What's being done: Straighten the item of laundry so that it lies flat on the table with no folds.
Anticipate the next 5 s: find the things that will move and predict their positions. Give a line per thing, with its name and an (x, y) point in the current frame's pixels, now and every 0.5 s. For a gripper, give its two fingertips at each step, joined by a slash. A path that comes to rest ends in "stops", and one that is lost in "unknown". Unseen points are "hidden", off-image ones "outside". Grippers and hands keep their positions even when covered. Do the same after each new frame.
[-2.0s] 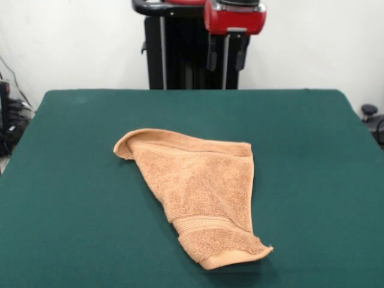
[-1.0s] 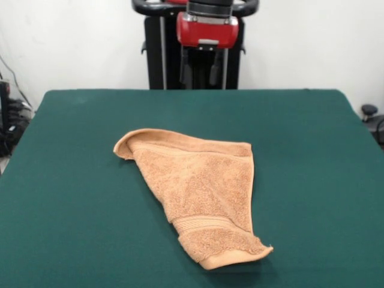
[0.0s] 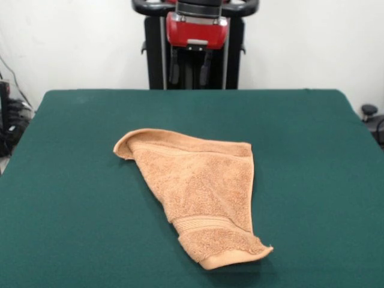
gripper: (203, 84)/(181, 83) (192, 85)/(170, 84) (175, 90)/(154, 89) (171, 91)/(150, 90) (173, 92)/(152, 91) (175, 91)/(154, 90) (176, 90)/(155, 90) (180, 91)/(159, 91) (199, 99)/(179, 100) (197, 100)/(178, 102) (195, 100)/(176, 102)

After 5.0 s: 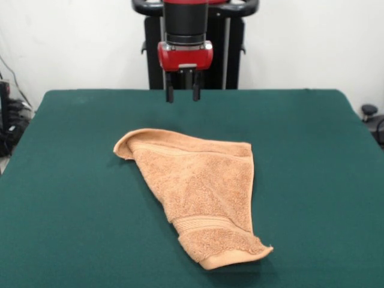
gripper: (195, 100)/(176, 102) (195, 100)/(175, 101) (194, 100)/(174, 101) (187, 98)/(167, 99) (185, 98)/(165, 99) (179, 97)/(159, 98) (174, 97)/(154, 97) (174, 97)/(154, 97) (174, 98)/(154, 98) (176, 106)/(157, 108) (175, 109)/(156, 111)

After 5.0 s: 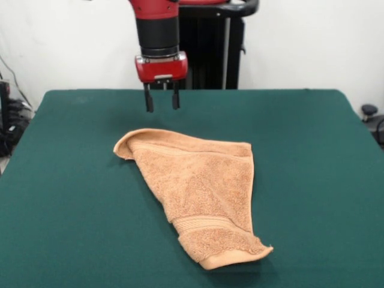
gripper: (175, 109)/(156, 111) (168, 107)/(149, 109) (145, 95)/(124, 96) (139, 92)/(117, 93) (138, 94)/(117, 95) (137, 97)/(116, 98) (142, 103)/(120, 105) (143, 106)/(122, 108) (140, 106)/(119, 108) (136, 107)/(114, 109) (134, 113)/(113, 115)

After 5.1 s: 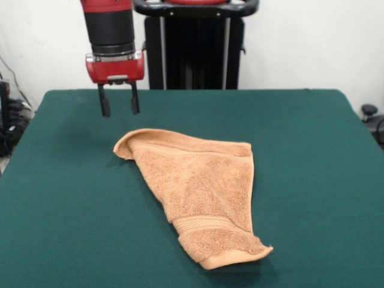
gripper: (135, 114)/(114, 116) (154, 128)/(133, 131) (163, 134)/(142, 137) (160, 135)/(139, 139) (157, 135)/(135, 138) (147, 131)/(126, 134) (149, 121)/(127, 125) (149, 121)/(127, 125) (144, 118)/(122, 121) (134, 110)/(112, 112) (130, 109)/(108, 111)

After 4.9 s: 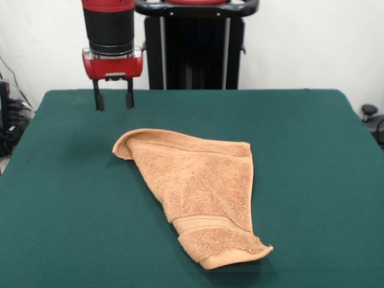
gripper: (129, 108)/(107, 110) (139, 115)/(118, 118) (142, 118)/(123, 121) (145, 125)/(126, 131) (158, 128)/(139, 135) (166, 130)/(148, 137) (171, 130)/(152, 137) (170, 129)/(152, 137) (177, 135)/(160, 143) (184, 138)/(168, 146) (176, 134)/(161, 142)

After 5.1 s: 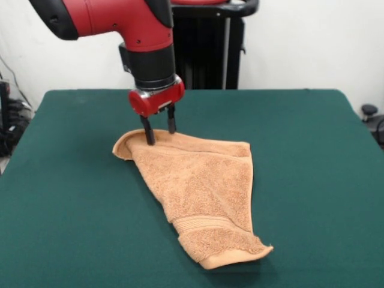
gripper: (173, 133)/(158, 141) (160, 128)/(144, 136) (153, 126)/(136, 134) (158, 128)/(143, 136) (168, 134)/(155, 143) stops

